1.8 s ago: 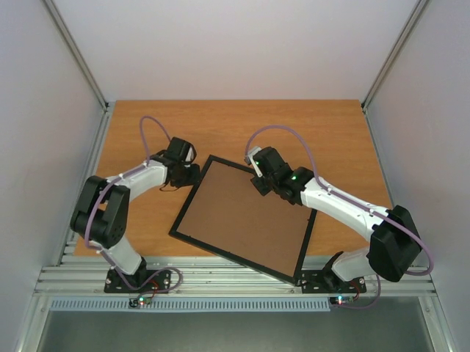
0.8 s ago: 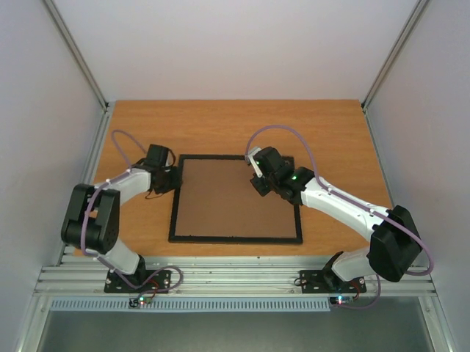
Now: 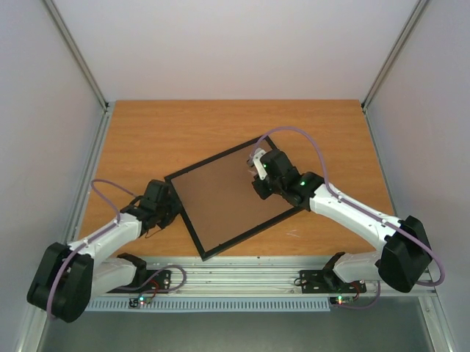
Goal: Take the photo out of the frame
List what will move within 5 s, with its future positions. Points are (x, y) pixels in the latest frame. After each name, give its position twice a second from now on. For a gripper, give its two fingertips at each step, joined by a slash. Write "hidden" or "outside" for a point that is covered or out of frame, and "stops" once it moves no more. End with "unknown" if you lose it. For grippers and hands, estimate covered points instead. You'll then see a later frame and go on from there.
black picture frame with brown backing: (234, 194) (234, 194) (234, 194) (234, 194) (234, 194) (233, 193) (221, 186) (231, 192) (245, 196) (248, 197) (248, 197)
small clear-handled screwdriver: (256, 175) (256, 175) (256, 175) (256, 176) (256, 176) (256, 176) (256, 176) (256, 178) (253, 181) (244, 182) (225, 184)
robot's left gripper: (177, 210)/(180, 206) (165, 183)/(185, 175) (193, 157)/(212, 161) (200, 153)/(215, 158) (203, 157)/(217, 162) (205, 158)/(214, 160) (182, 161)/(191, 160) (184, 180)/(193, 176) (197, 193)/(206, 187) (194, 191)/(205, 181) (208, 184)/(215, 173)
robot's right gripper: (255, 175)/(257, 173) (255, 177)/(257, 174) (255, 176)/(256, 174) (254, 177)/(256, 175) (254, 178)/(256, 175) (254, 178)/(256, 176) (253, 179)/(255, 176) (253, 180)/(255, 178) (251, 182)/(253, 180) (244, 185)/(245, 183) (220, 186)/(221, 183)

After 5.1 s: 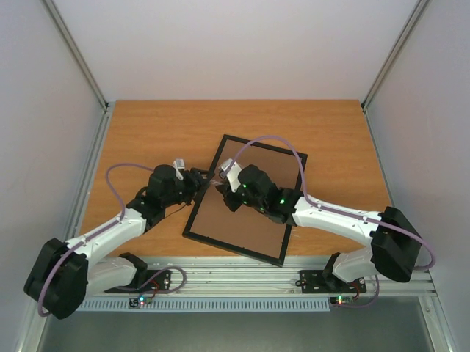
small clear-handled screwdriver: (219, 184) (215, 185) (212, 191) (212, 193) (212, 195) (213, 202) (210, 208) (206, 213) (205, 213) (203, 213) (206, 209)
robot's left gripper: (210, 183)/(215, 174) (212, 176)/(212, 175) (209, 180)/(210, 180) (207, 181)/(208, 180) (183, 189)/(191, 183) (177, 201)/(186, 195) (185, 208)/(192, 202) (188, 211)/(193, 206) (190, 212)/(194, 208) stops
robot's right gripper: (216, 185)/(218, 183) (216, 194)/(219, 188) (215, 200)/(218, 191) (214, 198)/(215, 196) (221, 204)/(222, 201) (228, 212)/(228, 210) (225, 221)/(225, 218) (224, 221)/(223, 218) (223, 219)/(223, 217) (219, 218)/(219, 215) (208, 211)/(207, 208)

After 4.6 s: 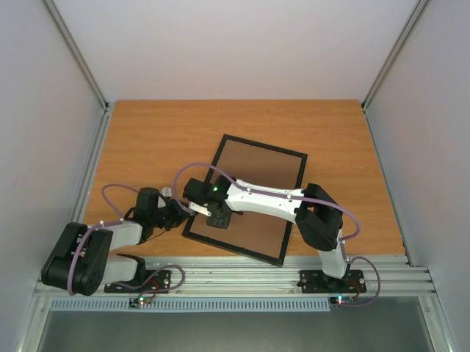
small clear-handled screwdriver: (203, 213) (206, 208) (210, 204) (213, 199) (214, 197) (214, 197) (214, 197) (215, 197) (225, 183) (230, 191) (233, 192)
robot's left gripper: (192, 213)/(195, 209) (193, 211)/(196, 208) (196, 215)/(199, 212) (185, 218)/(190, 214) (193, 197)/(203, 194) (211, 193)/(220, 194) (213, 194)/(220, 196) (217, 194)/(220, 195) (226, 183)/(228, 185) (235, 190)/(235, 193) (236, 192)/(236, 195)
robot's right gripper: (218, 217)/(218, 214) (204, 209)/(204, 206) (180, 192)/(180, 192) (213, 193)/(214, 178) (231, 180)/(240, 169) (247, 183)/(259, 172) (249, 182)/(262, 171) (250, 178)/(264, 167) (251, 183)/(262, 168) (242, 186)/(248, 169) (234, 194)/(235, 187)

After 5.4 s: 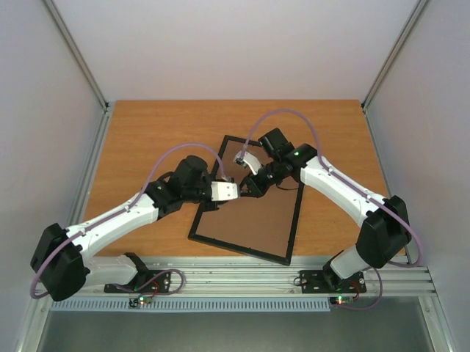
small clear-handled screwdriver: (234, 194) (234, 189) (222, 183) (216, 183) (215, 184) (215, 185) (218, 184) (235, 175) (250, 175) stops
robot's left gripper: (235, 190)/(235, 197) (209, 167)/(222, 176) (198, 180)/(209, 176) (209, 182)/(214, 177) (211, 177)/(211, 176) (211, 178)/(211, 177) (212, 178)/(212, 178) (195, 165)/(207, 161) (205, 155)/(219, 157) (211, 166)/(222, 168) (214, 166)/(217, 166)
robot's right gripper: (236, 192)/(236, 190) (239, 190)/(240, 187) (227, 186)/(228, 184) (218, 186)/(220, 183) (217, 190)/(218, 187) (215, 194)/(218, 187) (218, 194)/(219, 191) (239, 186)/(241, 183) (256, 187)/(258, 185) stops

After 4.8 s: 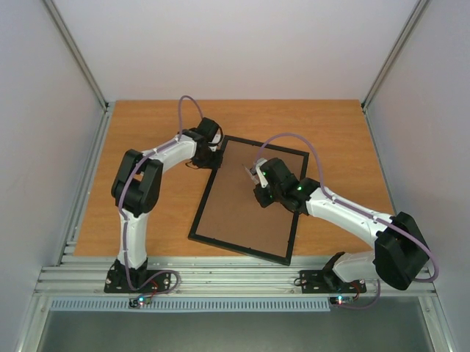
black picture frame with brown backing: (253, 198) (234, 191) (237, 193) (239, 195) (241, 197) (241, 197) (238, 195) (234, 193) (231, 191) (233, 190) (235, 190)
robot's left gripper: (214, 166)/(218, 166) (190, 166)/(194, 165) (173, 187)/(178, 182) (194, 210)/(200, 204) (183, 160)/(202, 159) (196, 140)/(212, 148) (200, 142)/(213, 151) (201, 146)/(208, 150) (168, 152)/(176, 152) (161, 184)/(176, 179) (177, 219)/(192, 211)

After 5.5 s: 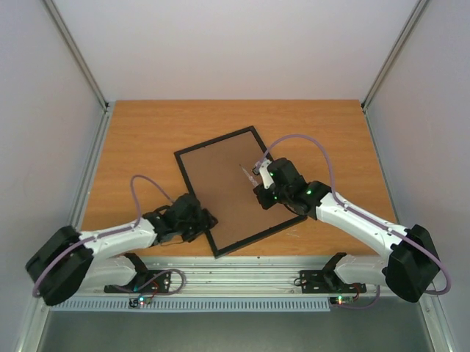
black picture frame with brown backing: (237, 188) (248, 182) (259, 176) (260, 175) (260, 175) (259, 180) (257, 187) (255, 194) (253, 201) stops
small clear-handled screwdriver: (250, 177) (255, 174) (260, 172) (260, 172) (259, 172) (251, 176) (239, 182) (228, 187) (217, 192) (211, 195) (210, 197)
robot's left gripper: (204, 230)/(218, 222) (238, 220)/(253, 213) (203, 167)/(224, 169) (194, 142)/(211, 147) (195, 149)/(209, 152) (194, 160)/(201, 161) (185, 193)/(192, 192) (183, 209)/(189, 206) (174, 207)/(184, 202) (185, 196)/(193, 192) (190, 194)/(194, 192)
robot's right gripper: (254, 188)/(256, 186) (263, 184)/(265, 182) (264, 183)/(266, 181) (264, 185)/(266, 183) (264, 185)/(266, 183) (264, 185)/(266, 183) (258, 190)/(260, 188) (241, 196)/(242, 193) (225, 200)/(225, 198) (220, 201)/(221, 198) (221, 205)/(221, 203)

